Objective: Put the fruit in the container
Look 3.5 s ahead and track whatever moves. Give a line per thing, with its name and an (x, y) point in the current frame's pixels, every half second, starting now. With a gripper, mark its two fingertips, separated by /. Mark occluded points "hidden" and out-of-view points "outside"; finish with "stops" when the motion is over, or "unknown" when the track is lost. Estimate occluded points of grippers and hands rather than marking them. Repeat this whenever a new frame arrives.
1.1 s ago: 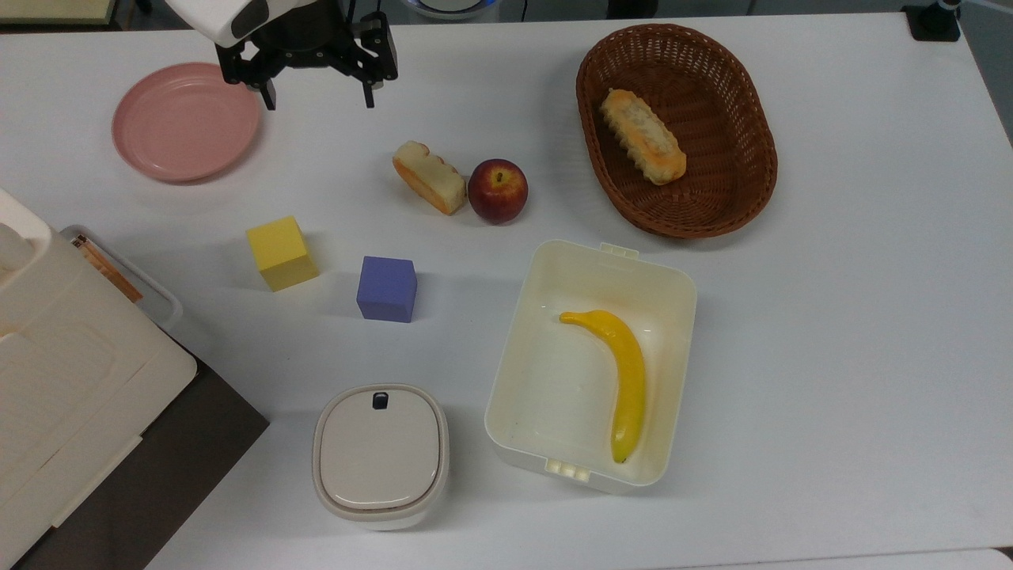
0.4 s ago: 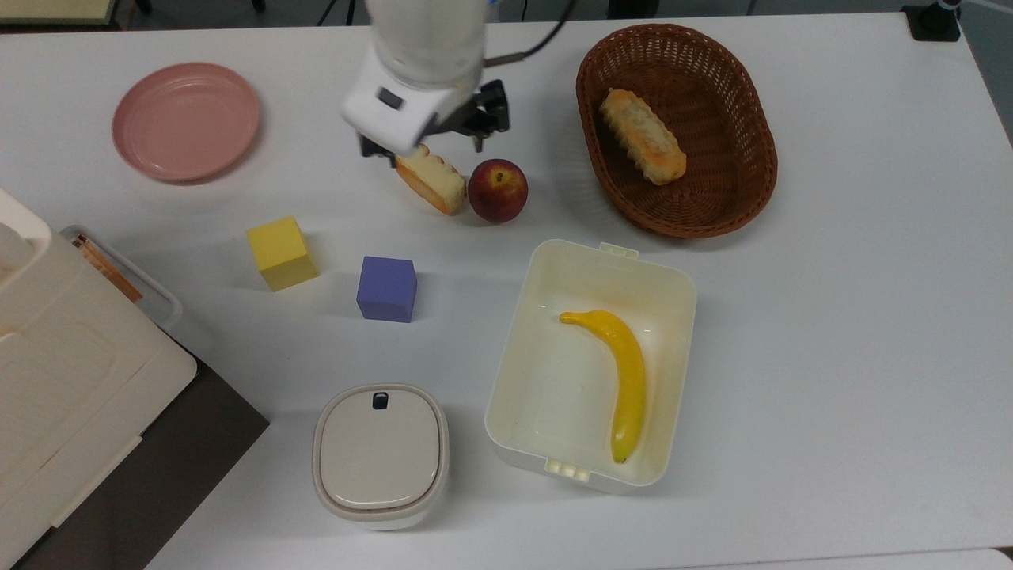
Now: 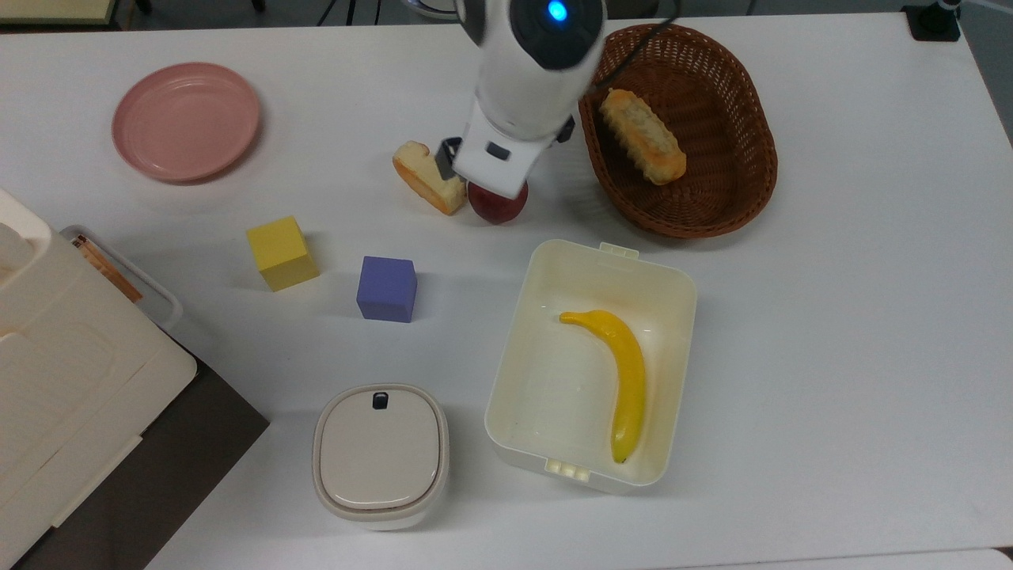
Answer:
red apple: (497, 190) (497, 190) (497, 190) (504, 170) (552, 219) (582, 349) (574, 438) (571, 439)
gripper: (464, 174)/(532, 153) (470, 199)/(529, 177) (475, 202)/(523, 182) (479, 169)/(535, 150) (517, 213)/(593, 209) (538, 249)/(632, 258) (476, 224)/(564, 237) (377, 160)/(463, 161)

